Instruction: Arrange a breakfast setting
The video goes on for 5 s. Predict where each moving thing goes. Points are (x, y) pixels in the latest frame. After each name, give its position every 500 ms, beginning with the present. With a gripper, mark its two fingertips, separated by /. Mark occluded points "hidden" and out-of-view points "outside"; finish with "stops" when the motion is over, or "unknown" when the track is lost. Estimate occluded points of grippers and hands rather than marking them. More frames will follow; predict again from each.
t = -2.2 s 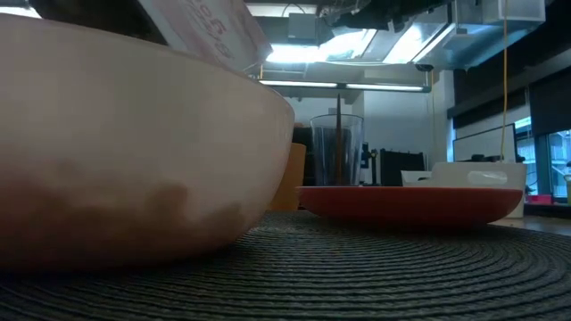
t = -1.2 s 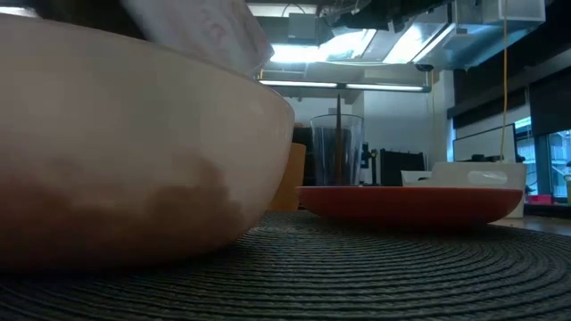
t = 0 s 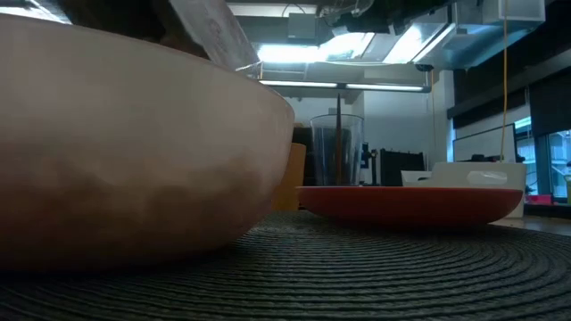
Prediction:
pink cereal box: (170, 4) (174, 9) (187, 9) (201, 4) (227, 4) (272, 13) (307, 22) (334, 18) (311, 1) (294, 9) (246, 50)
robot's left gripper: outside outside outside outside outside (226, 10)/(226, 9) (260, 39)/(269, 33) (303, 24)/(315, 13) outside (266, 18)/(270, 14) (226, 62)/(227, 61)
robot's right gripper: (347, 30)/(348, 31) (348, 30)/(348, 31) (348, 32)/(349, 33) (349, 36)/(350, 37) (351, 40)/(352, 40) (355, 36)/(356, 37) (404, 19)/(405, 18) (408, 23)/(409, 22) (422, 15)/(424, 14) (401, 17)/(403, 16) (390, 27)/(392, 26)

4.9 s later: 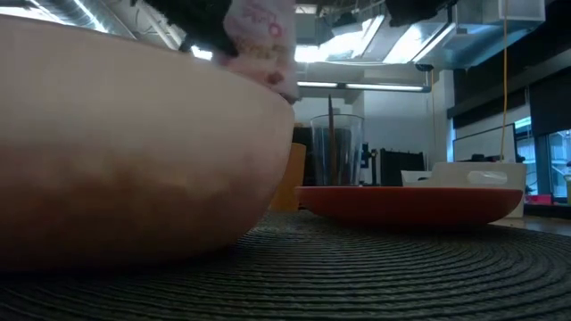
pink cereal box: (257, 43) (203, 78) hidden hidden hidden hidden (170, 125) (174, 129) stops
robot's left gripper: (237, 56)/(238, 55) (188, 90)/(189, 90) (155, 144)/(156, 143) (153, 154)/(154, 154) (138, 168)/(144, 166) (133, 173)/(145, 170) (125, 182)/(137, 177) (107, 194)/(121, 188) (142, 172)/(142, 172) (158, 191)/(158, 191) (161, 212)/(161, 212)
robot's right gripper: (390, 26)/(392, 26) (387, 31)/(389, 30) (383, 29)/(385, 29) (381, 28)/(383, 28) (381, 28)/(383, 28) (380, 27)/(382, 27) (380, 27)/(381, 27) (378, 27)/(380, 27) (373, 31)/(375, 31) (366, 35)/(368, 35) (366, 35)/(368, 35)

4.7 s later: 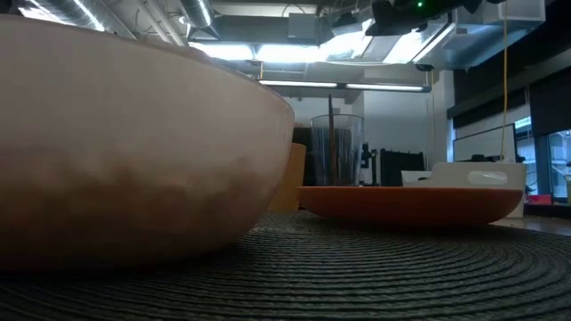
pink cereal box: (170, 125) (174, 129) hidden hidden hidden hidden hidden hidden hidden (196, 134) (196, 134)
robot's left gripper: (158, 204)/(158, 204) (166, 210)/(166, 210) (162, 214)/(162, 214) (160, 215)/(160, 215) (157, 214)/(157, 214) (157, 214)/(158, 214) (159, 217)/(159, 217) (156, 216)/(156, 216) (148, 213)/(148, 213) (141, 211)/(141, 211) (137, 209)/(137, 209)

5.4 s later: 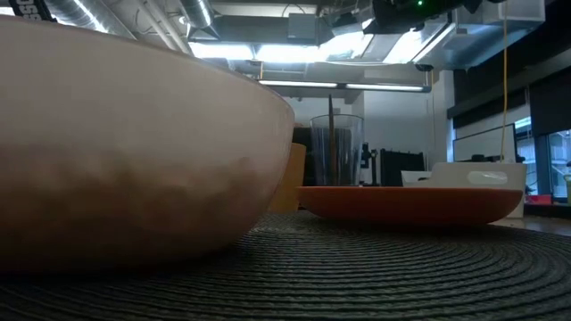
bagel half: (294, 139) (294, 139) (294, 139) (294, 139) (294, 139) (294, 139) (294, 136) (293, 132) (305, 93) (373, 44) (412, 77)
robot's left gripper: (135, 208)/(135, 208) (133, 212)/(133, 212) (161, 214)/(161, 214) (258, 33)/(258, 33) outside outside outside outside outside outside outside
robot's right gripper: (364, 33)/(365, 33) (363, 33)/(365, 33) (362, 33)/(364, 33) (329, 48)/(330, 49) (314, 88)/(315, 93) (299, 109)/(301, 111) (298, 126)/(299, 127) (296, 117)/(296, 118) (303, 71)/(303, 71) (373, 19)/(373, 19) (420, 45)/(420, 45)

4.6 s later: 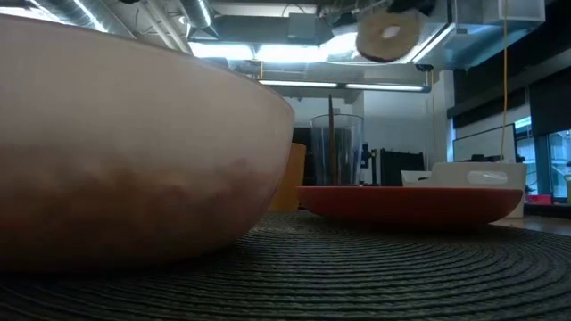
bagel half: (389, 35) (417, 87) (446, 140) (471, 174) (483, 180) (484, 182) (479, 188) (473, 197) hidden hidden hidden
red plate: (410, 206) (411, 206) (413, 207) (421, 208) (433, 209) stops
robot's right gripper: (391, 17)/(391, 17) (425, 54)/(425, 54) (458, 122)/(458, 122) (469, 160)/(469, 161) (476, 168)/(477, 174) (472, 153)/(472, 173) (465, 135)/(463, 168) (422, 110)/(424, 150) (381, 63)/(391, 74) (415, 124)/(431, 131) (409, 161)/(432, 168)

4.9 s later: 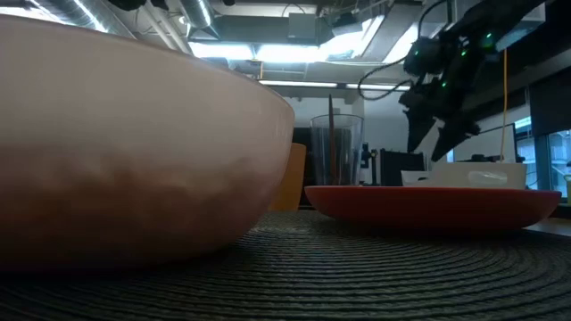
small red jam cup: hidden hidden hidden hidden hidden (410, 139) (387, 61) (393, 35) (393, 36) (376, 36) (358, 34)
robot's right gripper: (408, 153)/(431, 162) (416, 179)/(435, 182) (413, 186)/(434, 188) (416, 193)/(441, 194) (420, 189)/(439, 191) (408, 143)/(423, 150) (377, 44)/(379, 65) (409, 18)/(397, 56) (394, 7)/(384, 46) (383, 20)/(377, 55) (363, 12)/(351, 51)

